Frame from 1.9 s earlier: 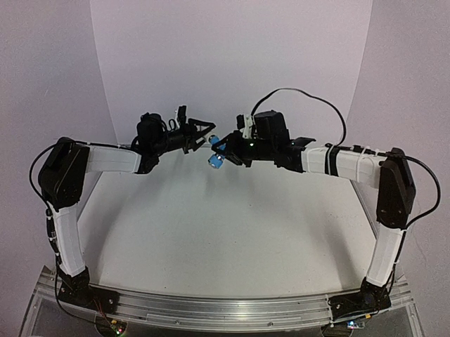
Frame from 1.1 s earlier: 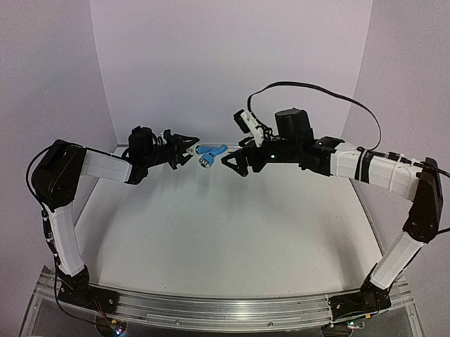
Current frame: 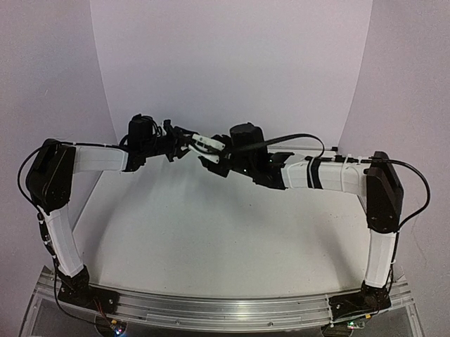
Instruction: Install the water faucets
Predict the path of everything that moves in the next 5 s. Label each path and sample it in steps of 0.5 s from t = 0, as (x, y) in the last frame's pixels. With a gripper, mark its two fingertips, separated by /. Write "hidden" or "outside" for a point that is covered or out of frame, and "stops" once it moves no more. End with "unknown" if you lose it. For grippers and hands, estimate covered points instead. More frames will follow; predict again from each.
blue plastic faucet: (207, 149) (217, 147) (207, 146) (208, 147) (207, 147) (207, 148) (207, 150) (208, 150) (211, 151) (214, 151) (208, 144)
white pipe elbow fitting: (186, 145) (196, 140) (183, 145) (183, 146) (182, 145) (185, 143) (187, 142) (187, 143) (188, 144) (190, 145) (183, 142)
left gripper: (198, 134)/(190, 150) (206, 128)/(195, 142) (192, 134)/(184, 148) (193, 135)/(184, 149) (193, 135)/(184, 149) (196, 131)/(186, 146) (197, 131)/(187, 145) (197, 132)/(187, 146) (200, 133)/(189, 147) (202, 134)/(191, 148) (193, 130)/(183, 145)
right gripper: (199, 157)/(204, 144) (215, 135)/(222, 145) (233, 144)/(235, 145) (221, 156)/(219, 142) (208, 158)/(206, 141) (212, 145)/(213, 151) (217, 156)/(222, 148) (216, 164)/(225, 144) (212, 154)/(222, 151) (209, 143)/(218, 158) (221, 141)/(230, 147)

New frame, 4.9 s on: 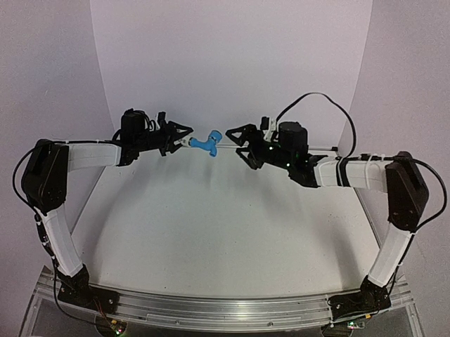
blue plastic faucet: (208, 143) (208, 144) (205, 147) (204, 145) (203, 144) (204, 146) (203, 146) (211, 145) (212, 143) (218, 146) (219, 153)
white pipe elbow fitting: (183, 142) (183, 142) (183, 143) (183, 140) (183, 137) (183, 139) (182, 140) (186, 142) (186, 143) (191, 144) (195, 147)
left gripper: (193, 130)/(183, 145) (193, 132)/(183, 146) (193, 133)/(182, 147) (193, 130)/(182, 144) (193, 126)/(183, 140) (193, 127)/(182, 142) (192, 129)/(181, 144) (196, 132)/(185, 146) (195, 132)/(184, 146) (201, 134)/(189, 148) (207, 137)/(193, 151)
right gripper: (226, 133)/(236, 150) (209, 163)/(214, 140) (203, 166)/(207, 136) (210, 148)/(213, 142) (216, 131)/(220, 148) (213, 160)/(220, 142) (201, 167)/(210, 138) (199, 141)/(204, 139) (225, 128)/(233, 124) (228, 160)/(236, 131) (218, 165)/(221, 145)

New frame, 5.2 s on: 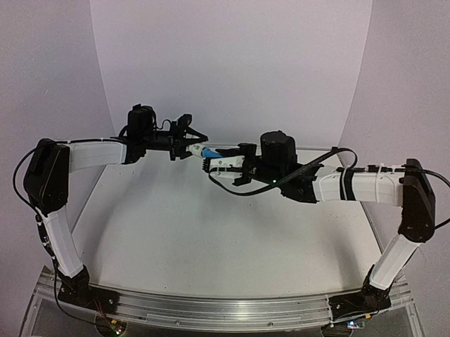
blue plastic faucet: (219, 156) (216, 145) (215, 137) (214, 141) (214, 149) (218, 148) (219, 145) (217, 147) (215, 152) (214, 155) (193, 172)
white pipe elbow fitting: (196, 149) (193, 133) (189, 128) (187, 135) (188, 143) (191, 146) (191, 141) (189, 145) (190, 146) (189, 143) (170, 162)
left gripper: (208, 139)/(193, 153) (204, 122)/(195, 130) (197, 116)/(187, 129) (196, 123)/(184, 139) (198, 132)/(185, 147) (201, 134)/(188, 149) (201, 128)/(187, 144) (200, 133)/(186, 148) (201, 135)/(187, 150) (200, 131)/(186, 147) (179, 151)/(167, 165)
right gripper: (214, 161)/(214, 150) (211, 137)/(214, 144) (210, 140)/(226, 137) (214, 174)/(229, 140) (217, 172)/(224, 132) (207, 145)/(214, 143) (227, 128)/(235, 145) (219, 158)/(233, 126) (212, 164)/(217, 141) (210, 152)/(216, 149) (233, 142)/(236, 140)

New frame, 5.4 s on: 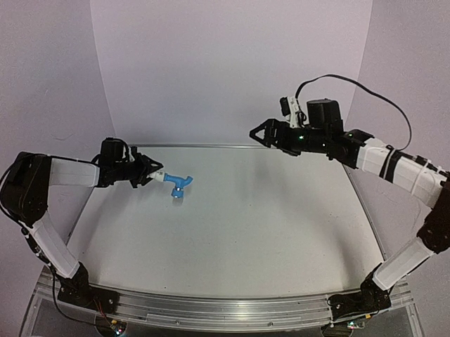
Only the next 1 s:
blue plastic faucet: (178, 185) (163, 192) (159, 194)
white pipe elbow fitting: (157, 176) (142, 185) (138, 190)
left gripper: (163, 166)/(153, 178) (136, 151)/(130, 160) (110, 102)/(107, 107)
right gripper: (250, 134)/(251, 133) (277, 127)/(281, 124) (308, 111)/(317, 105)

